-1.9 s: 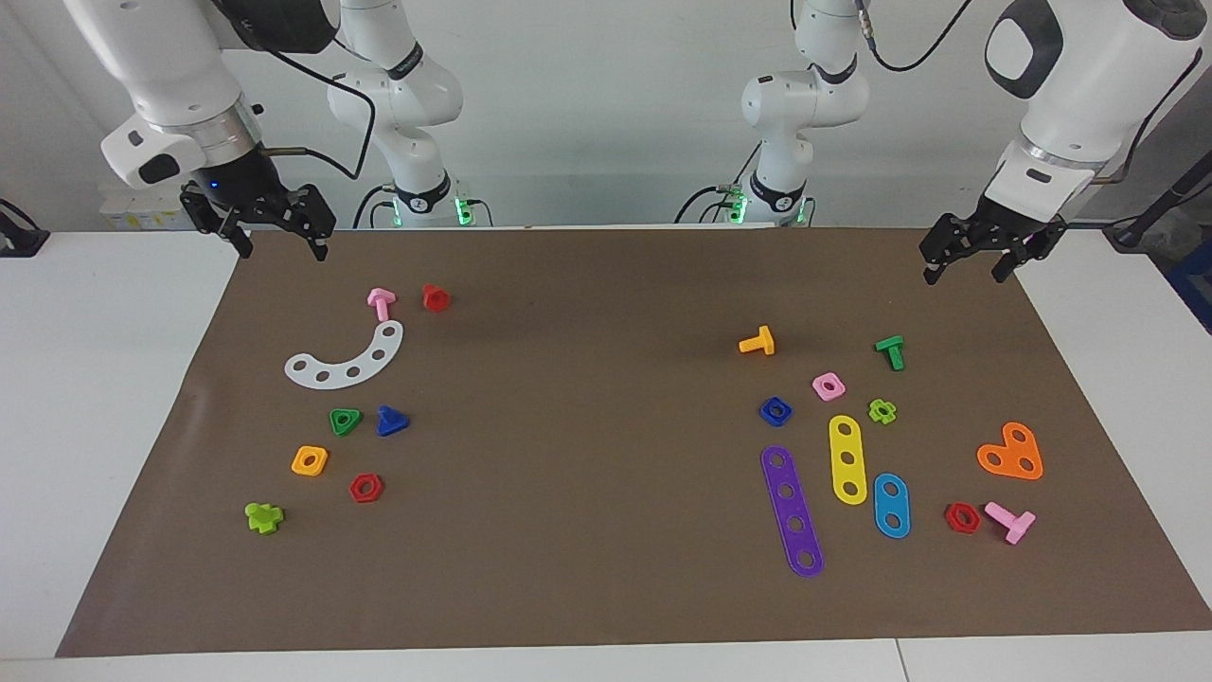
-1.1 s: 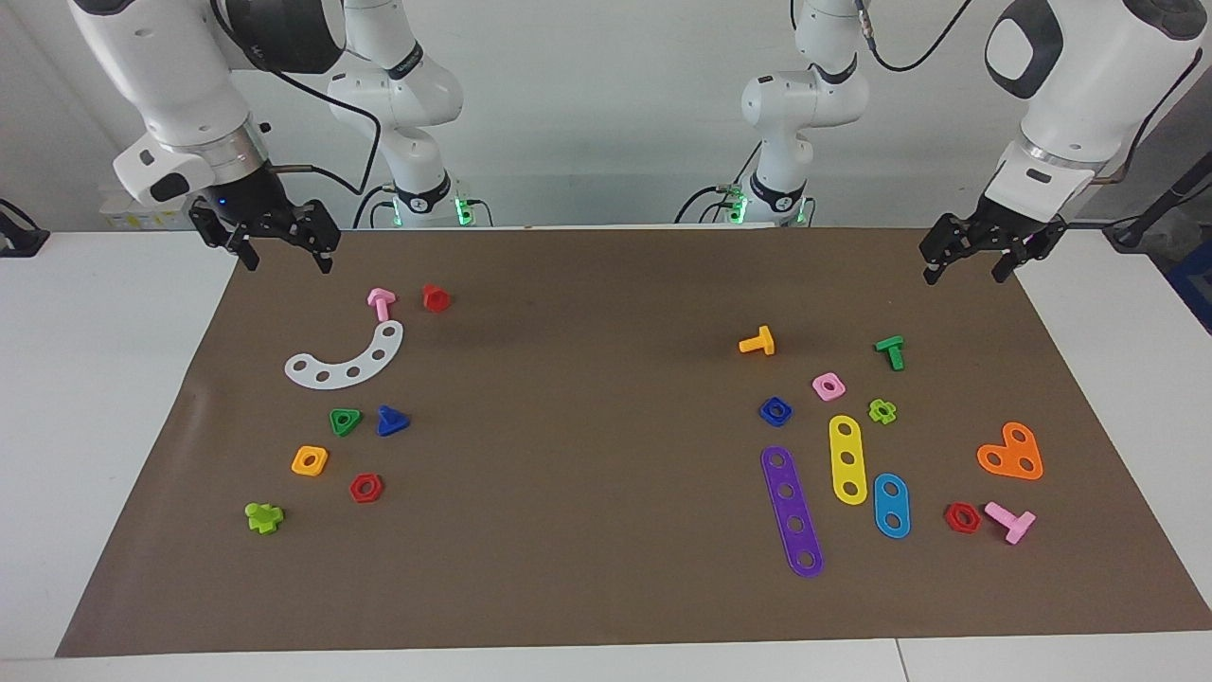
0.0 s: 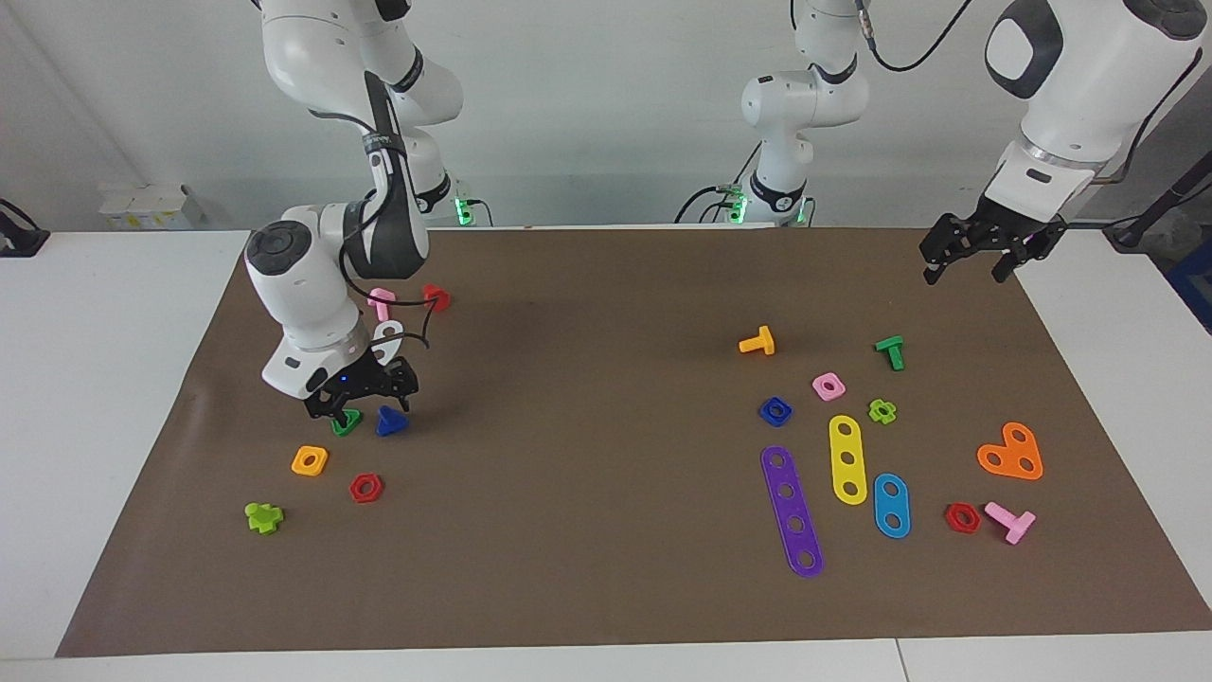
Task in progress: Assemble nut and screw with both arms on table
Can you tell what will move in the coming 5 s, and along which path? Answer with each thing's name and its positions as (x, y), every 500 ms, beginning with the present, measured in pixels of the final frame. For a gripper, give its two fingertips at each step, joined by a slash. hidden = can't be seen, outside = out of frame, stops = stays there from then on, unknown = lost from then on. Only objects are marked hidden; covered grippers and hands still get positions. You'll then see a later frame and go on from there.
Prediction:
blue triangular-head screw: (392, 421) (392, 421) (392, 421) (392, 422) (424, 419) (481, 414) (547, 412) (620, 417) (636, 411) stops
robot's right gripper: (345, 422)/(402, 408) (368, 428)/(408, 416) (374, 426)/(402, 418) (377, 424)/(399, 418) (380, 423)/(390, 420) (393, 412)/(405, 409) (543, 411)/(555, 410) (615, 419)/(626, 419) (628, 412)/(638, 413) (611, 409)/(646, 411) (482, 386)/(543, 396)

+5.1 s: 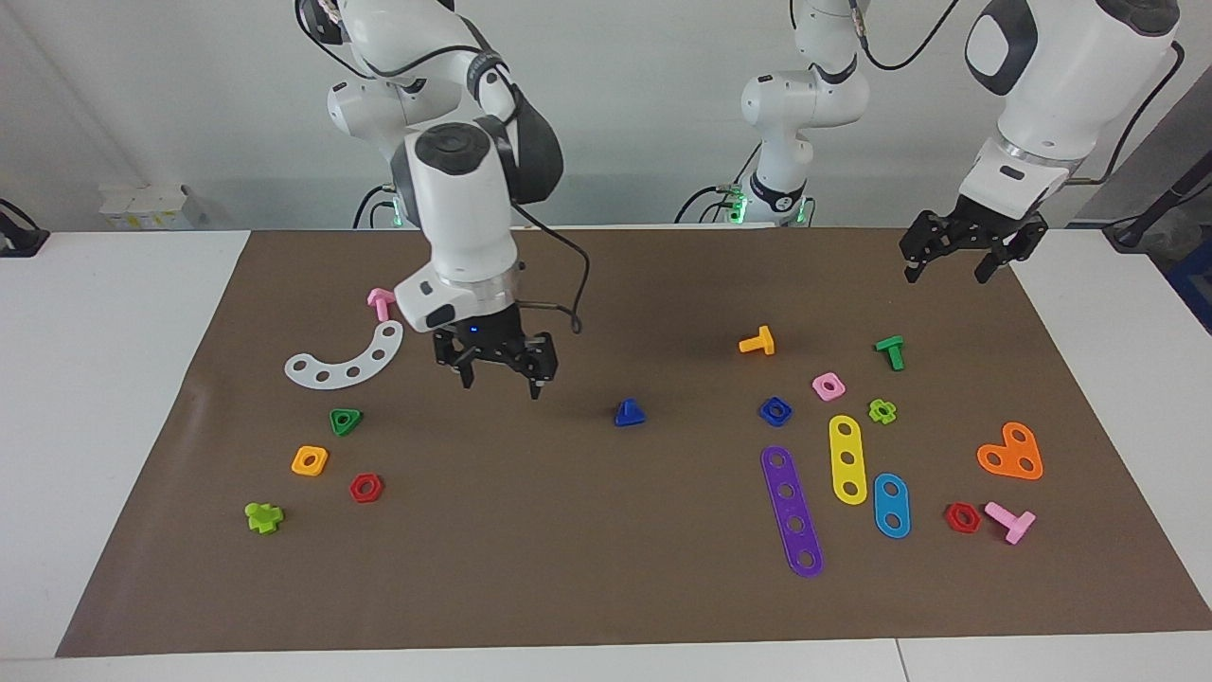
blue square nut: (775, 411) (775, 411) (775, 411) (775, 411) (775, 411) (775, 411) (775, 411) (778, 411) (779, 413) (752, 424) (676, 429)
robot's left gripper: (914, 276)/(979, 276) (907, 279)/(971, 279) (843, 337)/(897, 335) (794, 384)/(832, 366) (768, 415)/(794, 393) (763, 415)/(788, 393) (759, 413)/(783, 393) (761, 412)/(780, 396) (765, 414)/(781, 401) (738, 429)/(759, 420) (650, 425)/(675, 420)
robot's right gripper: (448, 380)/(510, 391) (304, 322)/(371, 330) (245, 263)/(311, 271) (255, 265)/(319, 271) (250, 257)/(316, 263) stops

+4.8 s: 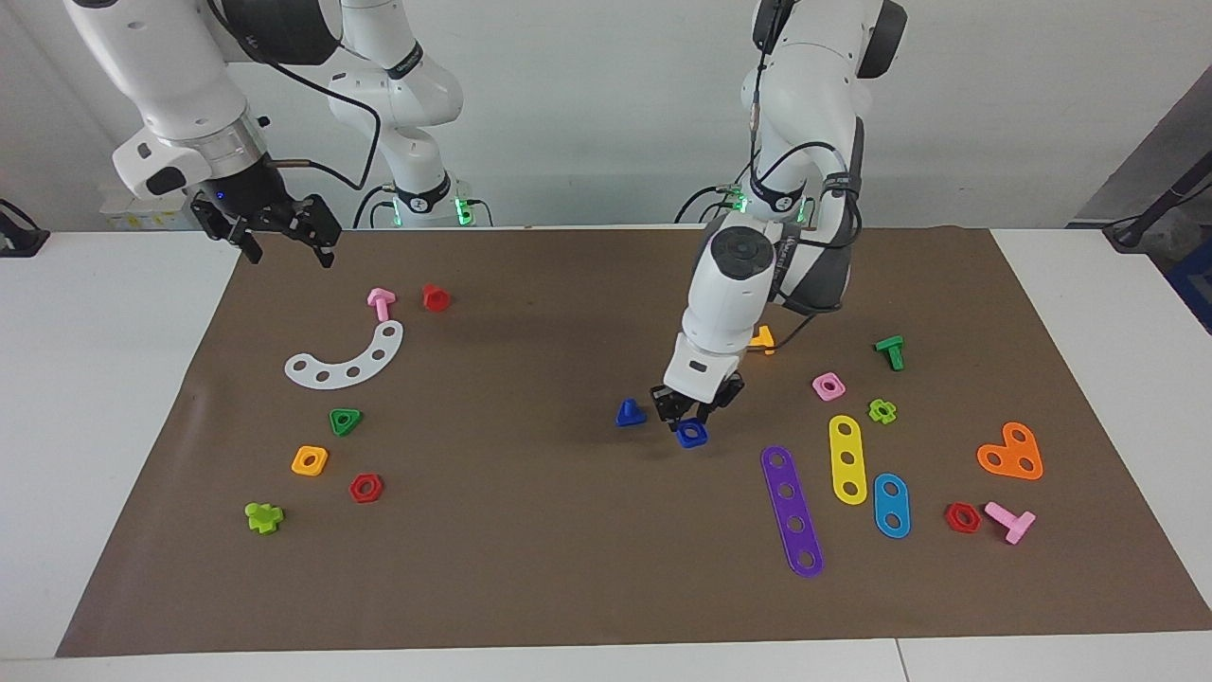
blue square nut: (691, 434) (648, 422) (633, 405) stops
robot's left gripper: (677, 428)/(701, 421) (627, 412)/(652, 408) (618, 397)/(644, 394) stops

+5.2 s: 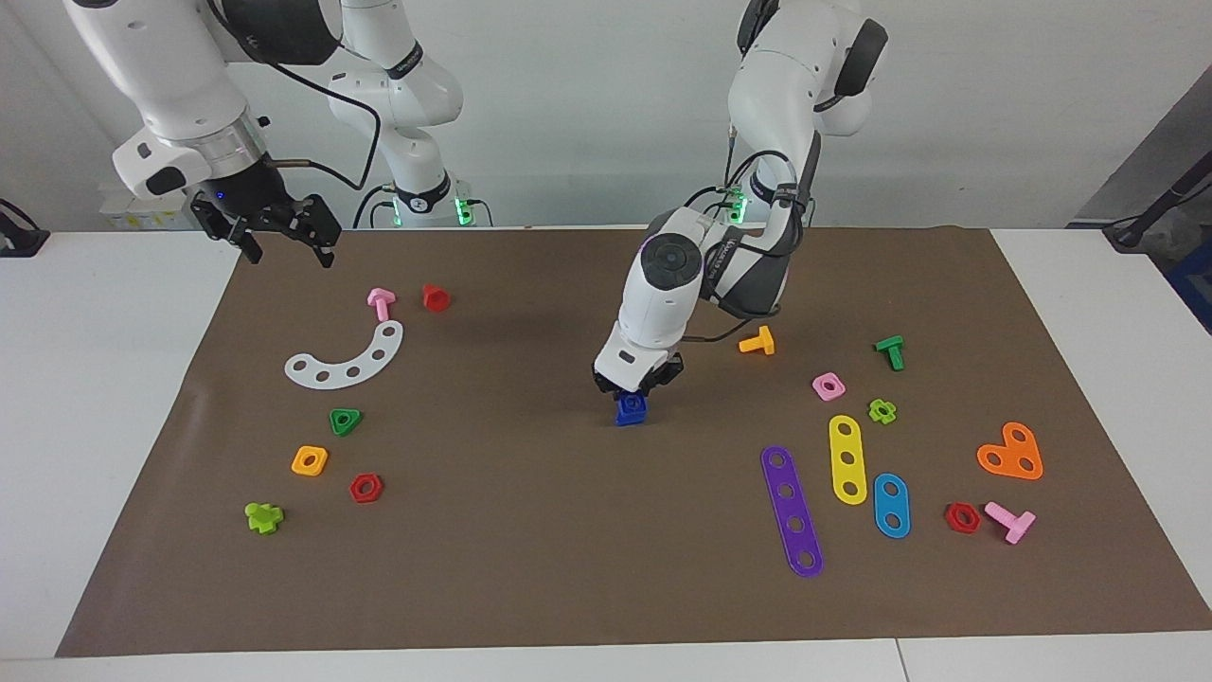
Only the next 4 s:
robot's left gripper: (617, 397)/(642, 393) (620, 397)/(644, 393) (621, 397)/(645, 393) (612, 397)/(652, 391) (667, 413)/(713, 403) (871, 409)/(920, 407) (897, 347)/(947, 348) (905, 299)/(968, 297) (909, 285)/(976, 282)

